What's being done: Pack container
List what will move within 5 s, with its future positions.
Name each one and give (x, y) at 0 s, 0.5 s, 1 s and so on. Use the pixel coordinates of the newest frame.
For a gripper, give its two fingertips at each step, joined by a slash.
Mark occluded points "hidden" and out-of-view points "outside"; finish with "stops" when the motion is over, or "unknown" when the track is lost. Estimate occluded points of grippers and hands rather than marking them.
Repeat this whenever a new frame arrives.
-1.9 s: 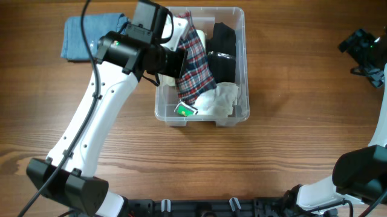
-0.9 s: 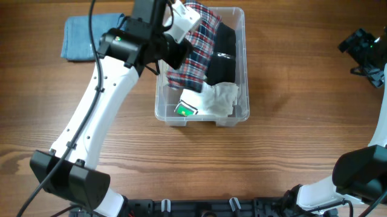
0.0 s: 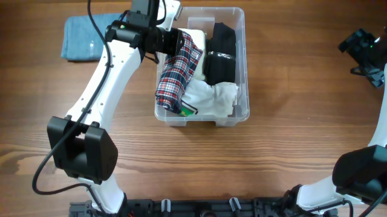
red plaid cloth: (178, 73) (178, 72) (178, 73) (187, 79) (196, 83) (200, 84) (201, 83) (201, 83) (201, 83) (204, 85) (207, 87)
robot's left gripper: (170, 42)/(182, 45) (147, 55)/(177, 62) (161, 72)/(188, 80) (182, 83)/(198, 89) (203, 88)/(217, 94) (204, 78)/(212, 81) (203, 86)/(203, 86) (208, 61)/(208, 61) (195, 50)/(195, 50) (208, 62)/(208, 62) (205, 73)/(205, 73)

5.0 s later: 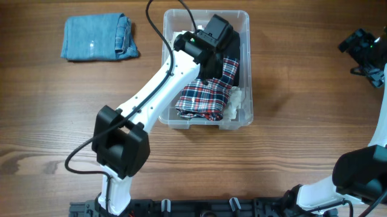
folded blue jeans: (99, 37) (99, 37) (99, 37) (99, 37) (99, 37) (99, 37) (99, 37) (99, 37) (99, 37) (101, 40) (107, 47)
robot's left gripper: (205, 73)/(205, 73) (200, 92)/(200, 92) (209, 77)/(209, 77) (218, 71)/(218, 71) (213, 71)/(222, 72) (143, 47)/(176, 40) (108, 14)/(108, 14) (89, 25)/(89, 25) (101, 42)/(101, 42) (105, 57)/(105, 57) (128, 68)/(128, 68)

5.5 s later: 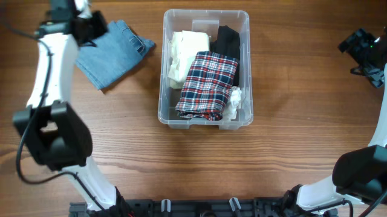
folded blue jeans: (112, 54) (112, 54) (113, 59) (111, 70) (113, 72) (113, 72) (113, 72) (115, 71) (121, 69) (117, 61) (117, 51)
robot's left gripper: (98, 24)/(98, 24) (88, 42)/(88, 42) (96, 66)/(96, 66) (109, 88)/(109, 88) (115, 72)/(116, 71) (61, 69)/(78, 55) (77, 76)/(92, 65) (87, 78)/(99, 67) (106, 77)/(114, 71) (110, 75)/(110, 75) (91, 43)/(92, 42)

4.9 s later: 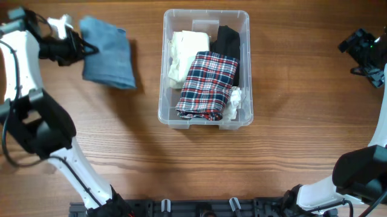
red plaid cloth: (207, 86) (207, 86) (207, 86) (207, 86) (207, 86) (207, 87) (207, 87) (207, 88) (203, 91) stops
folded blue jeans: (108, 53) (153, 41) (192, 34) (214, 39) (209, 46) (204, 53) (201, 57) (202, 60) (199, 62) stops
robot's left gripper: (95, 49)/(96, 49) (117, 25)/(119, 25) (198, 31)/(200, 30) (207, 38)/(208, 37) (197, 54)/(212, 47) (178, 41)/(196, 33) (208, 35)/(210, 35) (216, 65)/(216, 65) (212, 72)/(212, 72) (198, 61)/(198, 61) (218, 53)/(218, 53)

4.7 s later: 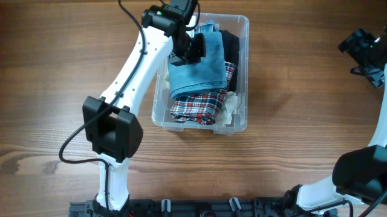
robot's left gripper: (199, 62)/(199, 62) (218, 45)/(218, 45) (216, 47)/(216, 47) (214, 50)/(214, 50) (216, 68)/(216, 68) (218, 89)/(218, 89) (200, 79)/(226, 81) (190, 84)/(223, 87) (186, 91)/(219, 94) (191, 77)/(225, 82) (167, 77)/(200, 78)

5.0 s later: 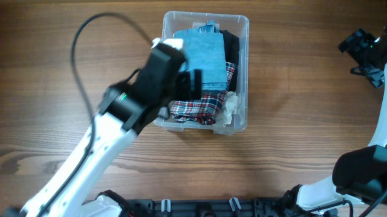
robot's left gripper: (167, 77)/(200, 78) (123, 104)/(153, 101) (107, 108)/(135, 105) (103, 110)/(132, 109) (101, 111)/(130, 110) (104, 116)/(133, 114) stops
robot's right gripper: (345, 48)/(371, 72) (345, 48)/(371, 72) (345, 48)/(371, 72) (345, 48)/(371, 72) (345, 48)/(371, 72) (345, 48)/(371, 72) (345, 48)/(371, 72) (345, 48)/(371, 72) (344, 47)/(371, 72) (328, 38)/(365, 58) (330, 84)/(366, 103)

